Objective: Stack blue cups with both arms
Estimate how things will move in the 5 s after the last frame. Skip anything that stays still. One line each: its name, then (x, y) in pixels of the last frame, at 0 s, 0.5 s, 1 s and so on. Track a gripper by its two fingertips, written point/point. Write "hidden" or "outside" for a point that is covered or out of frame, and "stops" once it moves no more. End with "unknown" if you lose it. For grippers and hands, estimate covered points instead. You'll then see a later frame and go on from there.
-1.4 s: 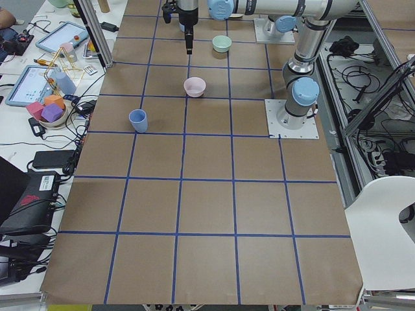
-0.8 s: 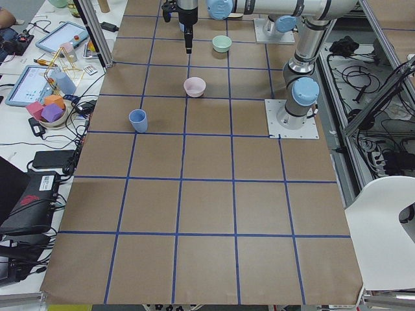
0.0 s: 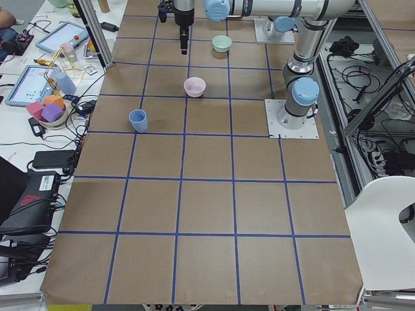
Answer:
blue cup: (138, 121) (138, 121) (138, 121) (137, 121) (137, 121) (136, 115) (155, 91) (175, 67) (187, 56) (194, 57) (200, 58)
blue cup: hidden hidden (185, 21) (185, 21) (185, 21) (185, 21) hidden hidden hidden hidden (183, 10)
left gripper: (184, 54)/(184, 52) (162, 80)/(164, 76) (140, 105)/(144, 101) (136, 111)/(139, 108) (136, 113)/(139, 111) (136, 109)/(138, 107) (154, 85)/(156, 84) (173, 61)/(174, 60) (184, 51)/(186, 50) (190, 52)/(191, 51) (196, 53)/(197, 52)
right gripper: outside outside (181, 8)/(180, 3) (183, 10)/(181, 7) (185, 14)/(184, 11) (186, 16)/(185, 13) (185, 12)/(185, 10) (184, 8)/(184, 6) stops

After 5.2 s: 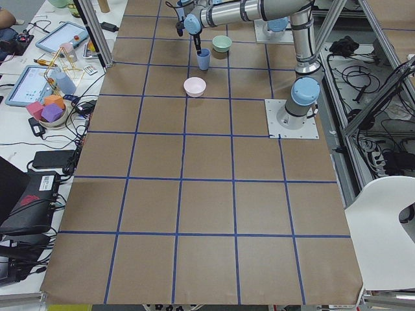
blue cup: (183, 10) hidden (194, 25) (199, 34) (203, 42) (203, 46) (204, 50) stops
left gripper: (199, 54)/(200, 52) (197, 50)/(198, 48) (191, 49)/(191, 47) (190, 49)/(190, 47) (192, 49)/(192, 46) (191, 49)/(191, 46) (190, 49)/(191, 47) (189, 51)/(190, 49) (192, 52)/(192, 49) (195, 52)/(195, 49) (196, 52)/(196, 49)
right gripper: (184, 5)/(183, 3) (185, 8)/(184, 6) (191, 16)/(191, 14) (200, 28)/(199, 26) (204, 35)/(204, 32) (205, 37)/(204, 33) (205, 39)/(204, 34) (199, 24)/(198, 20) outside outside outside

